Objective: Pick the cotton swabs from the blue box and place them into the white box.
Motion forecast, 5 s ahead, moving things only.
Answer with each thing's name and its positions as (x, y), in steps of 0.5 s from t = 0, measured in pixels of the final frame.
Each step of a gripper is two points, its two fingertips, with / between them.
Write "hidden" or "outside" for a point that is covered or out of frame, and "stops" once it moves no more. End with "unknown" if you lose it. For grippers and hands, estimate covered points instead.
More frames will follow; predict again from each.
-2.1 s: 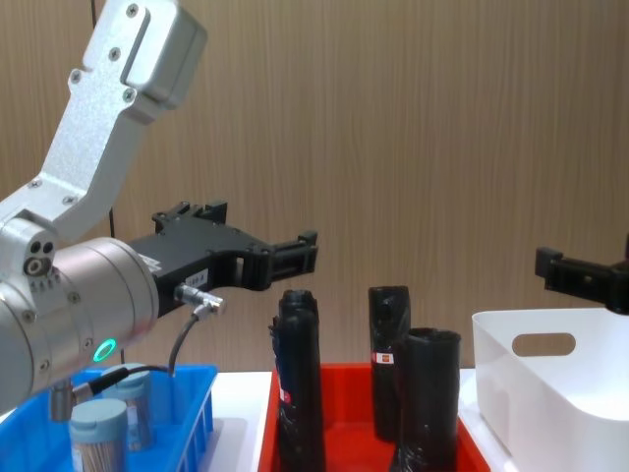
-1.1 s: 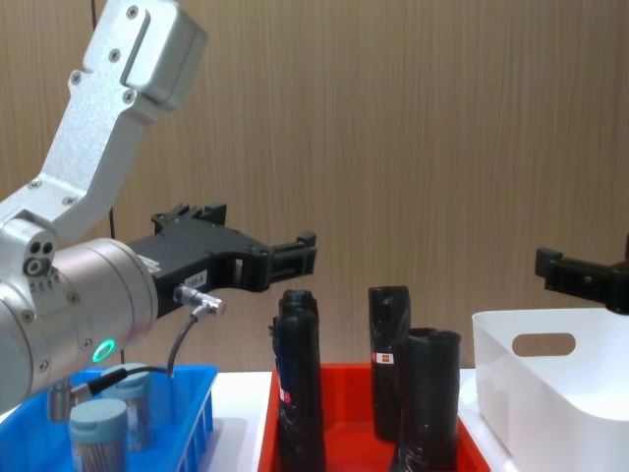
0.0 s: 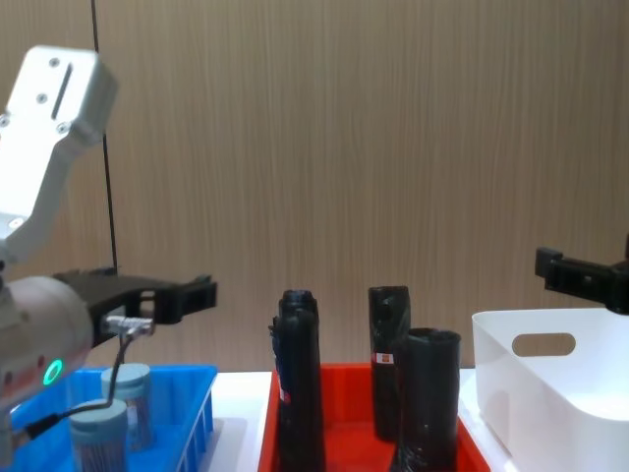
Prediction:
cotton swab container with blue lid: (99, 446) (99, 446) (99, 446) (99, 446) (99, 446) (100, 446) (101, 445) (100, 436) (111, 396) (164, 351) (216, 306)
left gripper: (108, 277)/(209, 291) (88, 317)/(183, 327) (69, 357)/(156, 364) (59, 387)/(141, 391) (65, 399)/(142, 404) (69, 411)/(144, 416) (70, 417)/(144, 422) (76, 412)/(135, 416) (85, 374)/(145, 377) (139, 326)/(195, 333) (193, 279)/(245, 288)

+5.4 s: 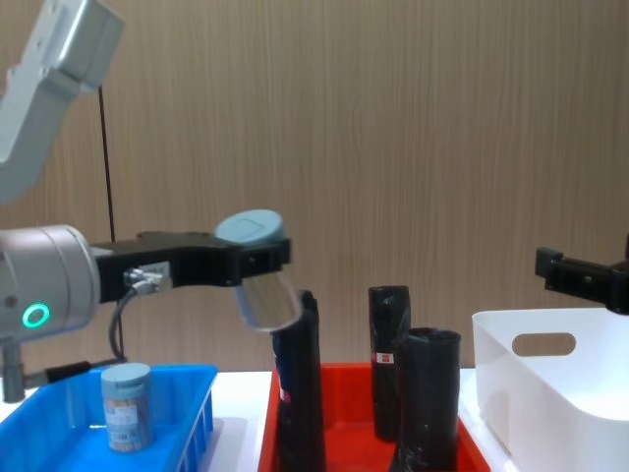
cotton swab container with blue lid: (258, 269) (328, 284) (350, 295) (349, 297) (348, 295) stops
left gripper: (236, 241)/(285, 252) (303, 253)/(352, 267) (326, 261)/(375, 279) (324, 262)/(372, 281) stops
right gripper: (542, 262)/(627, 245) (542, 262)/(627, 245) (542, 262)/(627, 245) (540, 262)/(627, 244) (527, 266)/(613, 246) (499, 278)/(573, 252) (455, 292)/(518, 262) (395, 310)/(455, 278) (371, 329)/(424, 293) (350, 332)/(396, 295) (326, 335)/(372, 299)

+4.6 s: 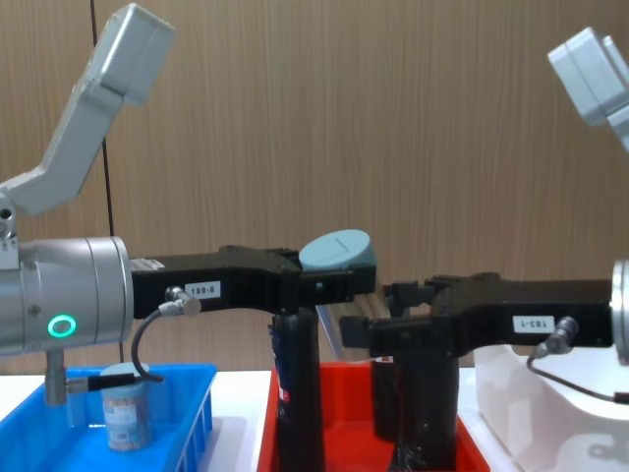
cotton swab container with blue lid: (347, 295) (343, 298) (343, 298) (342, 299) (344, 300) (354, 297) (392, 273) (451, 237) (510, 224) (558, 251) (588, 283)
right gripper: (346, 331)/(391, 295) (320, 336)/(368, 300) (316, 336)/(360, 303) (311, 335)/(352, 306) (312, 335)/(351, 308) (323, 330)/(362, 305) (363, 305)/(404, 280) (421, 264)/(467, 242) (478, 249)/(527, 230) (529, 274)/(580, 257) (561, 307)/(612, 289)

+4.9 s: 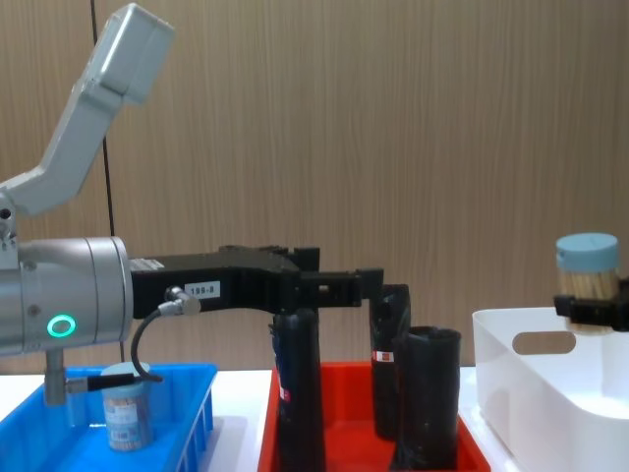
left gripper: (313, 259)/(377, 283) (313, 259)/(377, 283) (313, 259)/(377, 283) (299, 259)/(369, 286) (277, 249)/(353, 278) (252, 233)/(334, 265) (228, 217)/(316, 250) (221, 211)/(311, 245) stops
right gripper: (559, 305)/(609, 288) (567, 315)/(622, 292) (568, 316)/(624, 291) (557, 315)/(617, 289) (544, 308)/(613, 283) (539, 293)/(616, 271) (540, 271)/(626, 254) (542, 262)/(627, 245) (535, 265)/(622, 248) (501, 285)/(583, 267) (458, 321)/(532, 302)

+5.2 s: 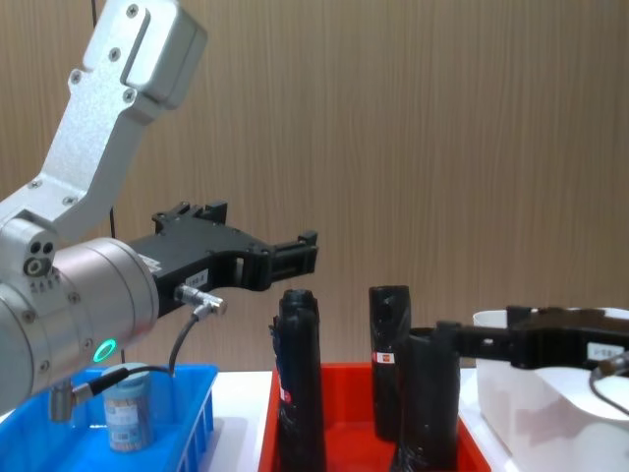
black garbage bag roll: (428, 409) (428, 409) (428, 409) (428, 409) (433, 388) (446, 334) (460, 281) (498, 219) (549, 205) (579, 261) (598, 338)
right gripper: (441, 335)/(512, 317) (429, 362)/(481, 340) (424, 366)/(466, 345) (419, 370)/(452, 350) (424, 348)/(451, 330) (444, 287)/(470, 272) (464, 225)/(489, 214) (504, 160)/(531, 154) (554, 151)/(583, 145) (575, 178)/(609, 169) (578, 201)/(619, 190)

